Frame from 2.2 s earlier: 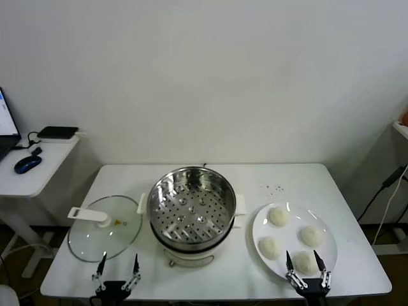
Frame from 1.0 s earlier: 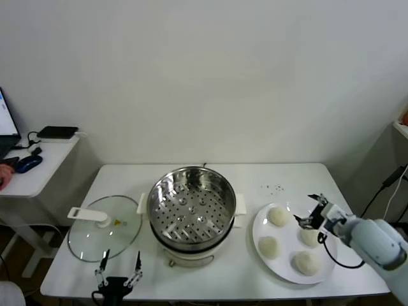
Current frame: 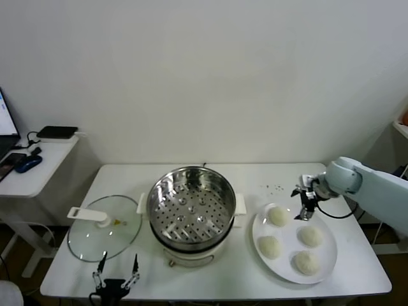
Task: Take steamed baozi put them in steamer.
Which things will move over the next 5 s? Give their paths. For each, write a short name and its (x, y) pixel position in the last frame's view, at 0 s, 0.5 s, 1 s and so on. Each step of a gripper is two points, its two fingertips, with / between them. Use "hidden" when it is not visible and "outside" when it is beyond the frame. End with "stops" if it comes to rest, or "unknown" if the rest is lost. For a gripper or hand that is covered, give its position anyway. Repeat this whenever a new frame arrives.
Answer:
white baozi: (279, 216) (279, 216) (278, 216) (277, 216) (276, 208) (267, 192) (233, 164) (205, 168) (196, 181) (192, 189) (193, 189)
robot's left gripper: (106, 250)/(135, 251) (105, 252)/(133, 254) (105, 254)/(133, 257) (104, 256)/(132, 258) (102, 256)/(131, 259) (102, 255)/(130, 258) (103, 253)/(132, 255) (100, 251)/(129, 254) stops
robot's right gripper: (291, 195)/(293, 217) (281, 197)/(285, 218) (280, 201)/(284, 222) (279, 204)/(283, 224) (280, 204)/(284, 220) (262, 173)/(269, 188) (218, 154)/(233, 167) (190, 163)/(209, 170) (184, 180)/(203, 184) (182, 181)/(201, 186) (179, 173)/(202, 181)

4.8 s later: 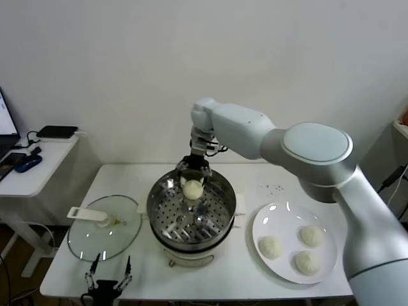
white baozi: (270, 247) (270, 247) (270, 247) (270, 247) (270, 247) (270, 247) (270, 247) (270, 239) (263, 219) (233, 195) (198, 192)
robot's right gripper: (179, 177)/(202, 184) (190, 171)/(215, 180) (233, 178)/(251, 199) (267, 207)/(275, 232) (270, 227)/(277, 252) (273, 231)/(280, 255) (273, 233)/(279, 255) (274, 233)/(278, 247) (269, 205)/(273, 220) (233, 178)/(236, 193) (195, 184)/(198, 198)

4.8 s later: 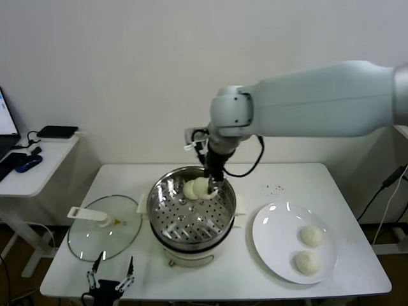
white baozi: (205, 188) (188, 197) (171, 205) stops
white baozi: (307, 263) (307, 263) (307, 263) (307, 263) (307, 263) (307, 263) (307, 263) (307, 263) (303, 256) (295, 241) (271, 218)
robot's left gripper: (102, 250)/(131, 254) (101, 251)/(130, 254) (100, 251)/(129, 255) (99, 250)/(128, 254) (101, 250)/(130, 254) (102, 254)/(131, 257) stops
robot's right gripper: (206, 179)/(209, 193) (184, 190)/(187, 204) (175, 194)/(177, 208) (177, 185)/(180, 209) (235, 185)/(243, 209) (286, 212)/(297, 238) (302, 233)/(312, 260) (307, 244)/(317, 271) (306, 249)/(315, 273) (302, 243)/(310, 263) (268, 203)/(280, 221)

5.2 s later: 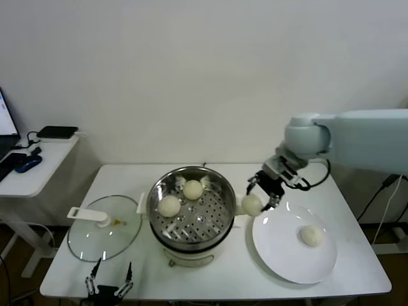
white baozi: (253, 205) (214, 207) (196, 218) (193, 223) stops
white baozi: (311, 236) (311, 236) (311, 236) (311, 236) (311, 236) (311, 236) (311, 236) (311, 236) (311, 236) (305, 226) (281, 199)
robot's right gripper: (248, 193)/(263, 210) (205, 195)/(225, 206) (186, 211)/(207, 218) (183, 216)/(203, 222) (186, 208)/(212, 218) (253, 185)/(274, 203) (301, 201)/(316, 223) (313, 215)/(326, 238) (309, 223)/(321, 245) (307, 223)/(316, 239) (285, 189)/(293, 207)

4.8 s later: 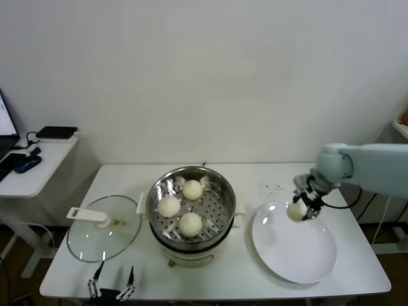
white baozi: (297, 211) (256, 182) (239, 190) (221, 199) (211, 204) stops
robot's left gripper: (103, 259)/(131, 264) (107, 256)/(135, 261) (105, 256)/(133, 261) (104, 257)/(132, 262) (103, 258)/(131, 262) (104, 256)/(132, 261) (106, 256)/(134, 261) (108, 255)/(137, 260) stops
robot's right gripper: (297, 205)/(306, 221) (259, 173)/(265, 191) (223, 179)/(229, 197) (217, 188)/(221, 206) (214, 189)/(220, 211) (231, 166)/(233, 190) (245, 154)/(235, 178) (240, 136)/(220, 157) (290, 182)/(264, 189) (312, 225)/(284, 225) (317, 237)/(288, 236)

